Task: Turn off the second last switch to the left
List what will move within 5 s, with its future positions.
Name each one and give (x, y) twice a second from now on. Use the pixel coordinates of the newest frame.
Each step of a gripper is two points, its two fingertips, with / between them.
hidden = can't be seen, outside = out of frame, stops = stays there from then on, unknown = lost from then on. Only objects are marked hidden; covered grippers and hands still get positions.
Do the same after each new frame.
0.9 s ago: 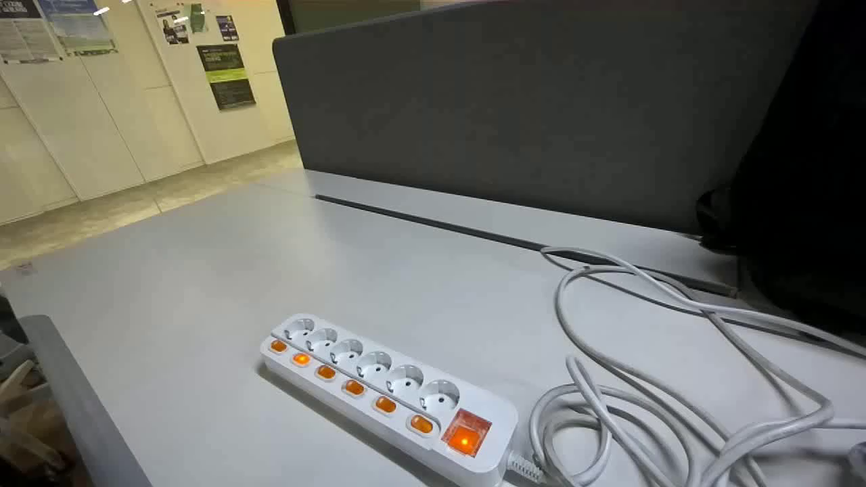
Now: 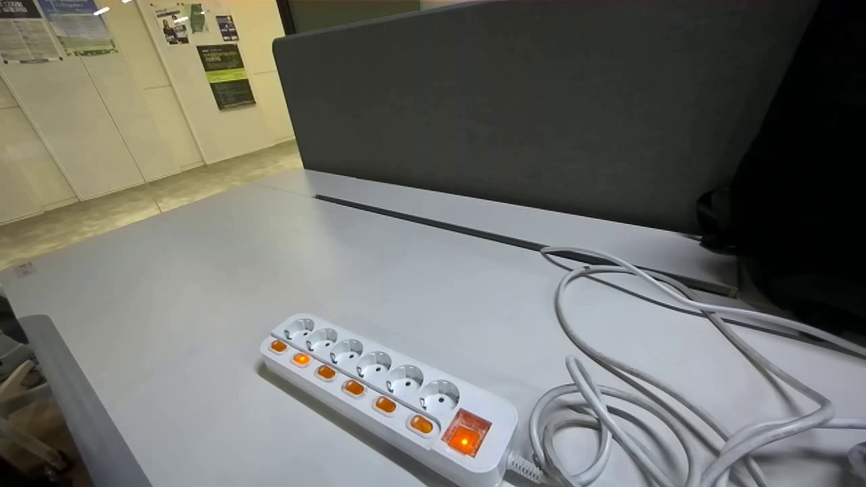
black robot gripper: outside outside (99, 138)/(84, 131) (198, 201)/(169, 189) (229, 224)/(195, 211) (254, 274)/(227, 264) (267, 325)/(257, 319) (290, 345)/(284, 340) (295, 352)/(290, 347) (294, 359)/(288, 353) (298, 360)/(292, 354)

